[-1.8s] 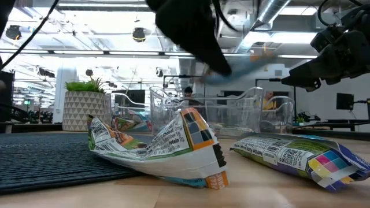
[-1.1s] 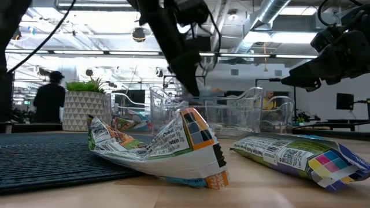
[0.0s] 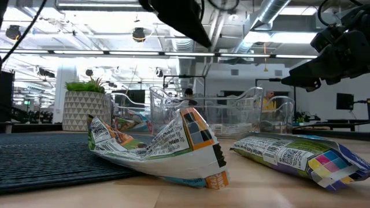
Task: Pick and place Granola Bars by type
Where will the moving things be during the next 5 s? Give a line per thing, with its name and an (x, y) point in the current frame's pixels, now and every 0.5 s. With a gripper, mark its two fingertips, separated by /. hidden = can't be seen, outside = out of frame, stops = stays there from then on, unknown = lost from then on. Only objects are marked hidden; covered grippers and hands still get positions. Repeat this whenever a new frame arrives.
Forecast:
blue, white and orange granola bar: (164, 150) (164, 150) (164, 150) (166, 150) (177, 150) (189, 137) (211, 73) (222, 29) (206, 67) (205, 95) (208, 124)
robot's left gripper: (211, 48)/(209, 46) (121, 28)/(73, 14) (137, 78)/(86, 86) (156, 128)/(111, 144) (167, 146)/(128, 163) (157, 168)/(146, 173) (201, 98)/(196, 101) (222, 38)/(221, 39) (210, 72)/(210, 72) (206, 89)/(206, 90) (214, 81)/(215, 84)

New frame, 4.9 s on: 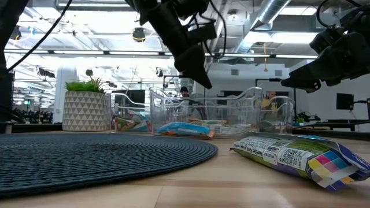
purple and green granola bar: (302, 158) (302, 158) (302, 158) (302, 158) (303, 158) (304, 158) (303, 142) (292, 67) (252, 42) (226, 55) (230, 46)
robot's left gripper: (209, 85)/(210, 88) (226, 63)/(218, 69) (231, 74)/(208, 89) (278, 87)/(249, 105) (289, 110)/(254, 131) (308, 140)/(272, 165) (300, 161)/(293, 166) (304, 73)/(302, 76) (260, 36)/(260, 37) (227, 55)/(227, 56) (237, 42)/(237, 43)

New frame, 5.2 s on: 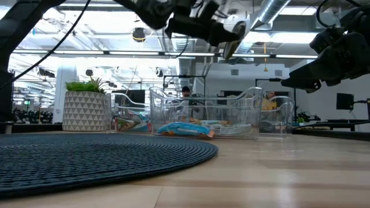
purple and green granola bar: (234, 40) (226, 61) (226, 69) (227, 88) (228, 107) (229, 122) stops
robot's left gripper: (238, 37)/(238, 37) (230, 55)/(230, 55) (227, 61)/(229, 61) (221, 64)/(226, 65) (231, 55)/(236, 55) (197, 42)/(201, 38) (136, 58)/(135, 56) (111, 61)/(103, 58) (93, 45)/(79, 41) (95, 37)/(84, 32) (95, 42)/(84, 38)

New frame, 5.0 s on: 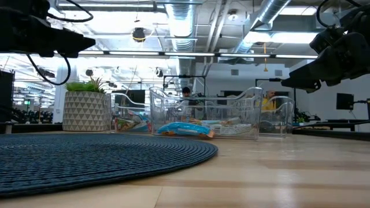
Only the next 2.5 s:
robot's left gripper: (95, 42)/(84, 38) (92, 45)/(76, 42) stops

